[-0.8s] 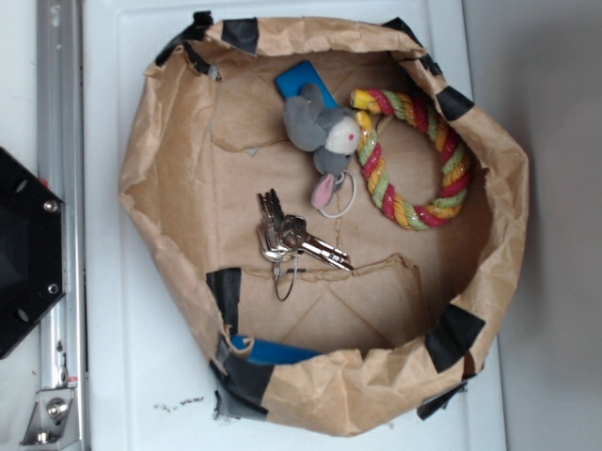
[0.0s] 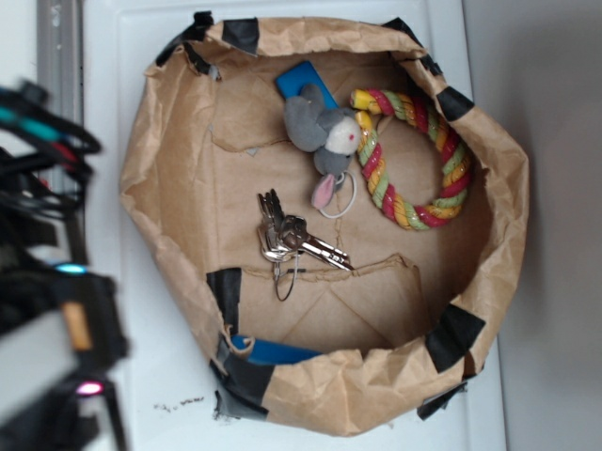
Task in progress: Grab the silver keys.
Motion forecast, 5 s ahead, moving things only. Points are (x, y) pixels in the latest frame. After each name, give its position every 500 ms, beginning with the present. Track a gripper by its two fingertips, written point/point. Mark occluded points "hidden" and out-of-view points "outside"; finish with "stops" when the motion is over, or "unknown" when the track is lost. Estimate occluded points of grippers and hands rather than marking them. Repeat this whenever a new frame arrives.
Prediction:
robot's right gripper: (51, 260)/(69, 404) (189, 300)/(246, 409) (253, 285)/(338, 365) (285, 252)/(370, 304) (269, 234)/(348, 287) (270, 234)/(350, 287) (271, 235)/(351, 288) (281, 234)/(358, 275) (252, 238)/(324, 285) (255, 249)/(326, 290) (255, 268)/(307, 302)

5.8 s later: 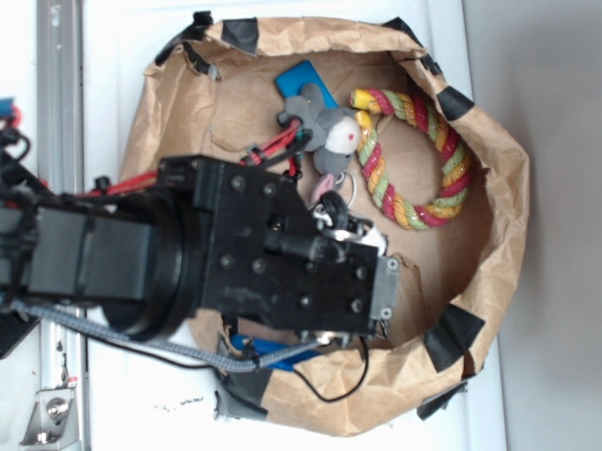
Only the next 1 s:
robot's right gripper: (284, 269)/(303, 280) (311, 237)/(333, 249) (305, 180)/(330, 197)

